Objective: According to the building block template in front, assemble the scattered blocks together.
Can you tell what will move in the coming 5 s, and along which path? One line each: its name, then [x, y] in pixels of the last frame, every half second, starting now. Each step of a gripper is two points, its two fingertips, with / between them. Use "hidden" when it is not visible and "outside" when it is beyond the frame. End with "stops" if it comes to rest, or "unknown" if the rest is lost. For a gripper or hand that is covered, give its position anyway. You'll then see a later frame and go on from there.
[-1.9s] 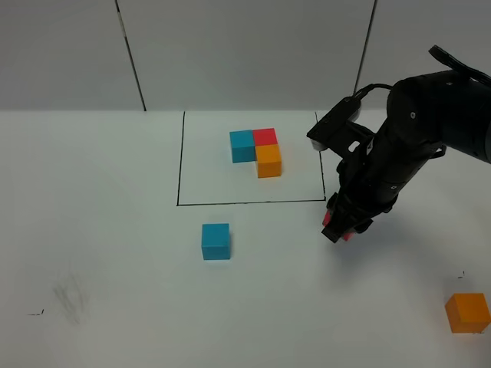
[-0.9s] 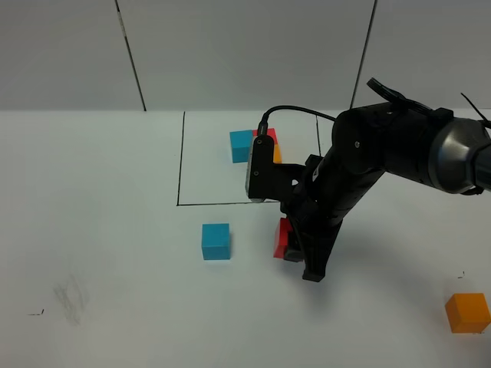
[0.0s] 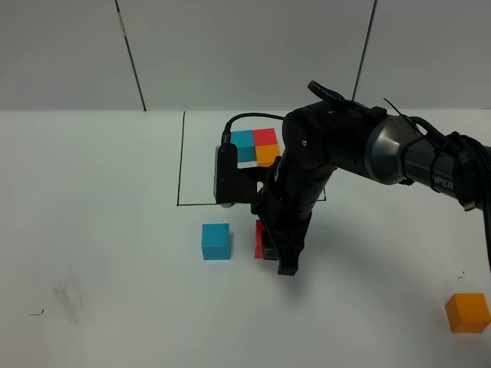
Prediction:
red cube: [269, 239] [267, 242] [265, 241] [264, 232] [260, 232] [248, 232] [247, 227] [248, 236] [245, 242] [244, 238] [248, 239]
black robot gripper: [270, 256]/[271, 228] [268, 258]/[268, 229] [266, 256]/[266, 228] [265, 247]/[265, 220] [261, 247]/[261, 220] [249, 247]/[249, 220] [248, 243]/[248, 216] [249, 252]/[249, 224] [247, 257]/[246, 229] [246, 253]/[244, 225] [250, 255]/[248, 227]

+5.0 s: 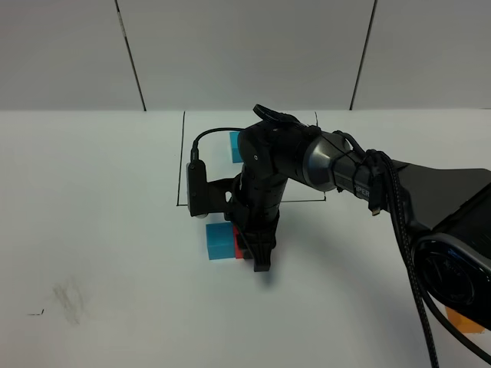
black robot gripper: [250, 255]/[248, 227] [250, 256]/[248, 226] [249, 258]/[249, 225] [258, 262]/[253, 219] [289, 251]/[278, 211] [328, 232]/[314, 202] [367, 212]/[350, 194] outside outside outside [479, 258]/[489, 245]

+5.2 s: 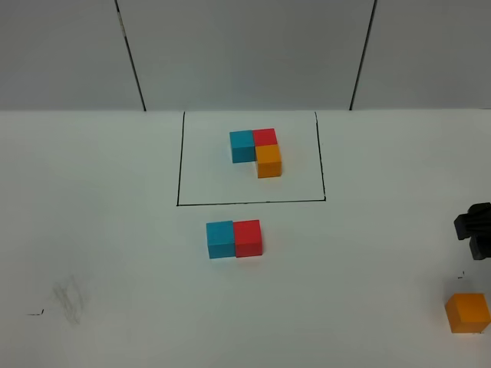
black robot gripper: [479, 258]/[489, 245] [481, 281]/[489, 270] [483, 304]/[489, 295] [481, 306]/[489, 297] [466, 307]/[489, 300] [452, 309]/[489, 303] [444, 309]/[489, 304] [442, 310]/[489, 305] [441, 316]/[489, 311] [442, 320]/[485, 316] [443, 323]/[481, 320]

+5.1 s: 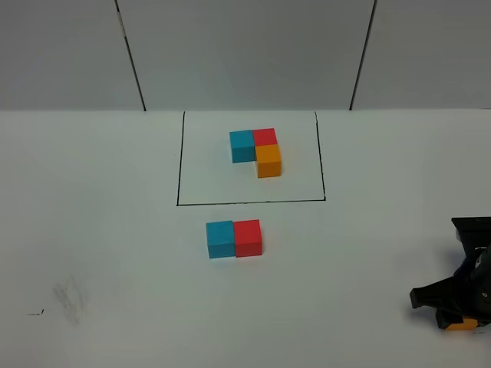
orange cube: [460, 311] [460, 311] [465, 325] [466, 317] [470, 330] [450, 319] [398, 297] [317, 285] [280, 283] [257, 278] [251, 268]
black robot gripper: [443, 324]/[480, 321] [443, 324]/[480, 321] [449, 338]/[487, 335] [448, 333]/[487, 329] [453, 347]/[489, 343] [433, 334]/[472, 331] [379, 310]/[416, 308] [300, 299]/[336, 295] [263, 298]/[298, 293] [240, 293]/[275, 287] [234, 283]/[269, 277]

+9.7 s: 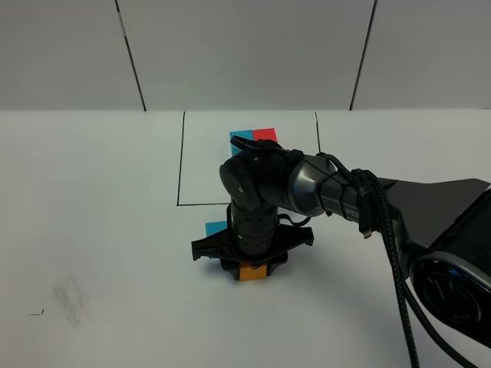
orange cube: [252, 261] [247, 262] [242, 262] stops
black robot gripper: [237, 277]/[269, 273] [215, 280]/[268, 273] [200, 282]/[269, 272] [206, 281]/[275, 269] [212, 272]/[284, 258] [226, 239]/[302, 225] [276, 208]/[328, 182] [337, 146]/[343, 113] [397, 92]/[367, 53] outside outside

